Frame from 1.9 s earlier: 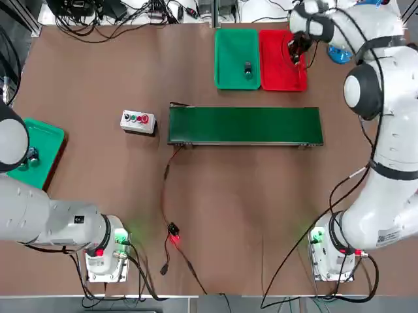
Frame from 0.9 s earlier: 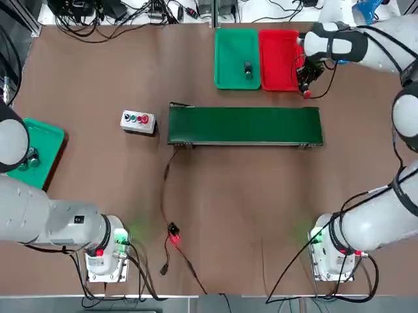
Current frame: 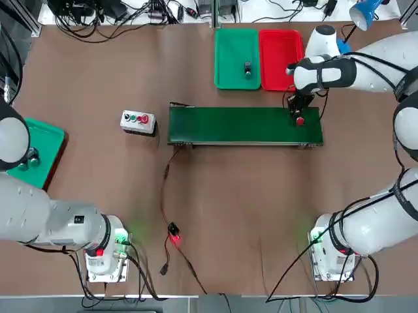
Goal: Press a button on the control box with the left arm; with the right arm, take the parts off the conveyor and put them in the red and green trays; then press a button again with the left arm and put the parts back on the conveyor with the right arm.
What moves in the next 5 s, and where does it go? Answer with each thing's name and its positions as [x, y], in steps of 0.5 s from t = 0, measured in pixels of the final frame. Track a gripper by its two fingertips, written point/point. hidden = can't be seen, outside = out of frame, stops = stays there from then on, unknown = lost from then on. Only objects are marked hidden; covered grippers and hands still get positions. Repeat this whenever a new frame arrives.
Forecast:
green-capped push button: [248, 70] [248, 70] [248, 70] [248, 70] [248, 70] [248, 70] hidden hidden hidden [244, 68] [232, 88]
right gripper: [292, 115]/[301, 113] [289, 112]/[303, 109] [266, 59]/[285, 57] [249, 56]/[264, 55] [242, 63]/[257, 63] [242, 66]/[256, 65] [243, 68]/[255, 67] [244, 70]/[253, 69] [244, 69]/[252, 68] [240, 68]/[248, 67] [228, 88]/[236, 87]

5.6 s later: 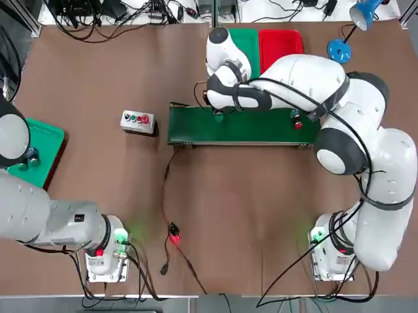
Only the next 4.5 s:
right gripper: [214, 112]/[222, 111] [210, 113]/[218, 112] [210, 117]/[219, 116] [210, 118]/[219, 117] [208, 115]/[221, 114] [220, 76]/[235, 77] outside outside outside outside

